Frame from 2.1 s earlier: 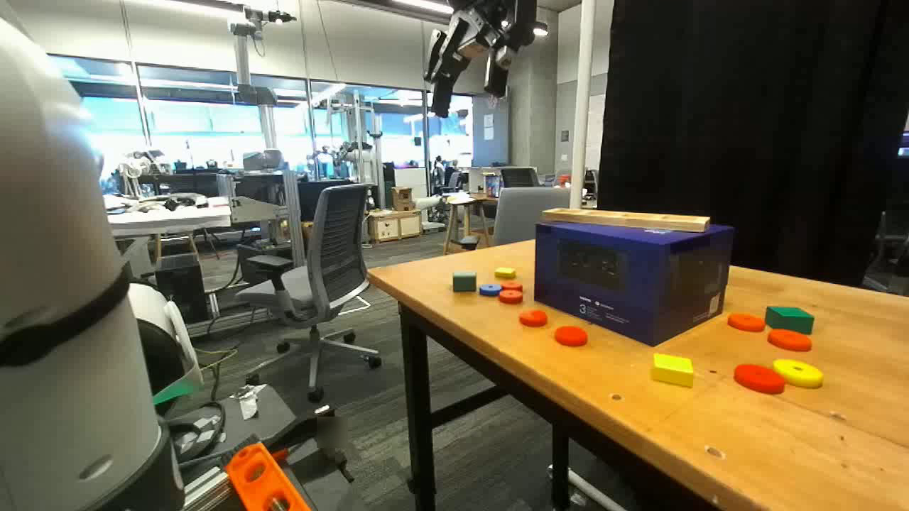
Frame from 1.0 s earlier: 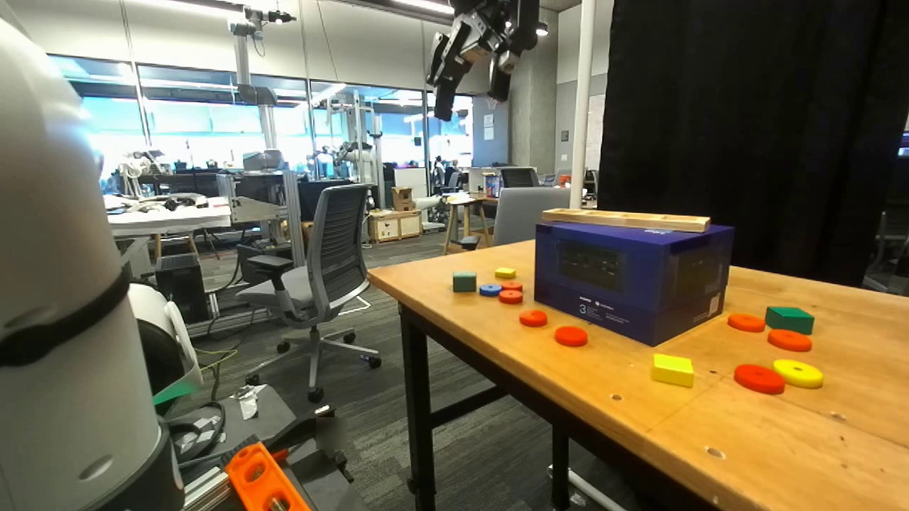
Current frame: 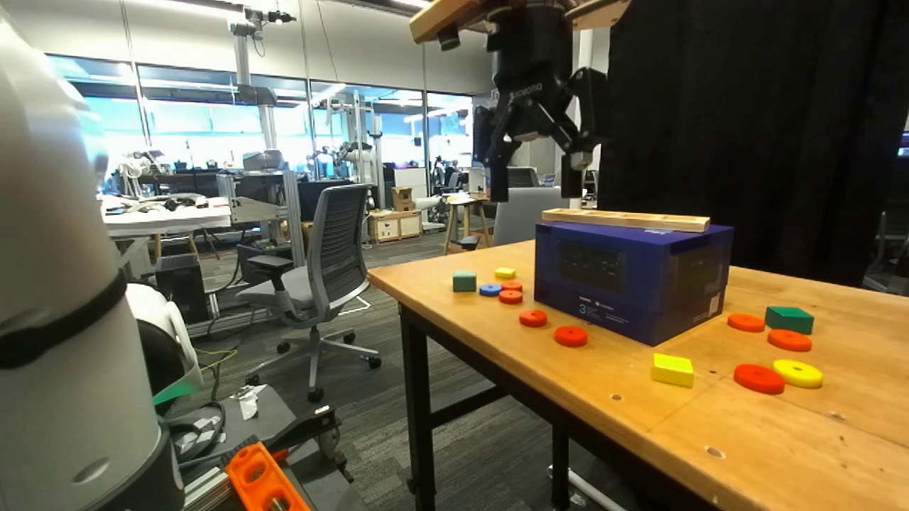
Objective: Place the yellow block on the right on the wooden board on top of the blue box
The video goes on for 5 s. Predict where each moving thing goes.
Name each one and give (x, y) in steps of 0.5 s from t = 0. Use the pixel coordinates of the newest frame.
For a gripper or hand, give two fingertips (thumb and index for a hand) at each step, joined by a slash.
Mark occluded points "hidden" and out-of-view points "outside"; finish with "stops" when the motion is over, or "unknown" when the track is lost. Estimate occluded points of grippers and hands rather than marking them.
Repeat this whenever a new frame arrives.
yellow rectangular block: (672, 369) (672, 369) (672, 369) (672, 369) (672, 369) (672, 369) (672, 369) (672, 369) (685, 372) (690, 372) (690, 336)
gripper: (571, 197)/(503, 202) (631, 254)/(545, 249) (684, 290)/(583, 284) (742, 323)/(633, 316) (725, 336)/(625, 317) (717, 347)/(619, 326) (714, 366)/(616, 343) (717, 384)/(619, 358) (714, 390)/(648, 374) (710, 388)/(669, 379) (705, 354)/(665, 346)

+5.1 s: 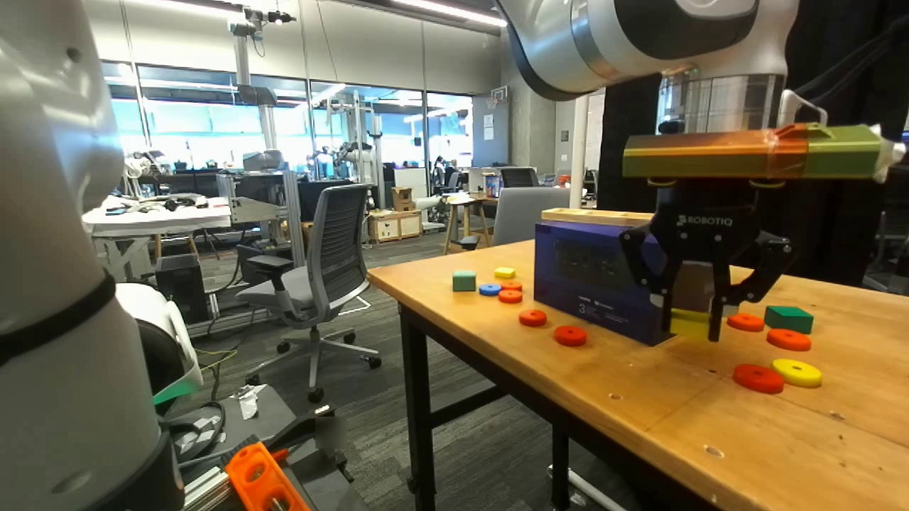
yellow rectangular block: (690, 324) (687, 262) (683, 201) (677, 157) (670, 148) (672, 154) (672, 169) (675, 182) (679, 193) (679, 202) (683, 207)
human hand: outside outside outside outside outside (122, 160)/(131, 166) (127, 170)/(136, 176) (133, 180)/(141, 186) (139, 190)/(146, 196) stops
gripper: (709, 337)/(668, 330) (718, 273)/(676, 271) (704, 201)/(665, 204) (702, 159)/(664, 165) (689, 153)/(654, 159) (692, 157)/(658, 163) (691, 174)/(659, 179) (691, 189)/(659, 192) (697, 199)/(665, 201) (697, 208)/(666, 209) (701, 212)/(670, 214)

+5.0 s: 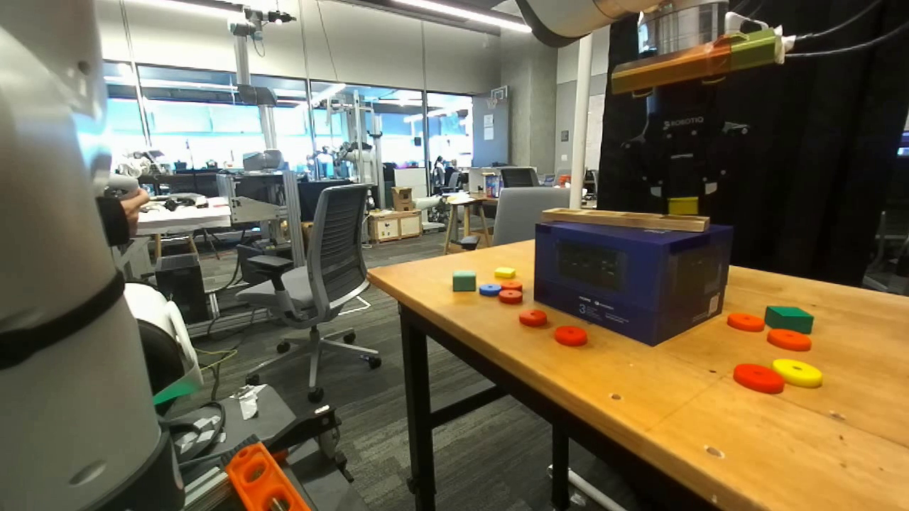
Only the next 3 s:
gripper: (701, 212)/(670, 214) (719, 204)/(651, 207) (724, 195)/(646, 199) (714, 155)/(632, 162) (651, 159)/(571, 163) (607, 167)/(527, 169) (575, 148)/(497, 154)

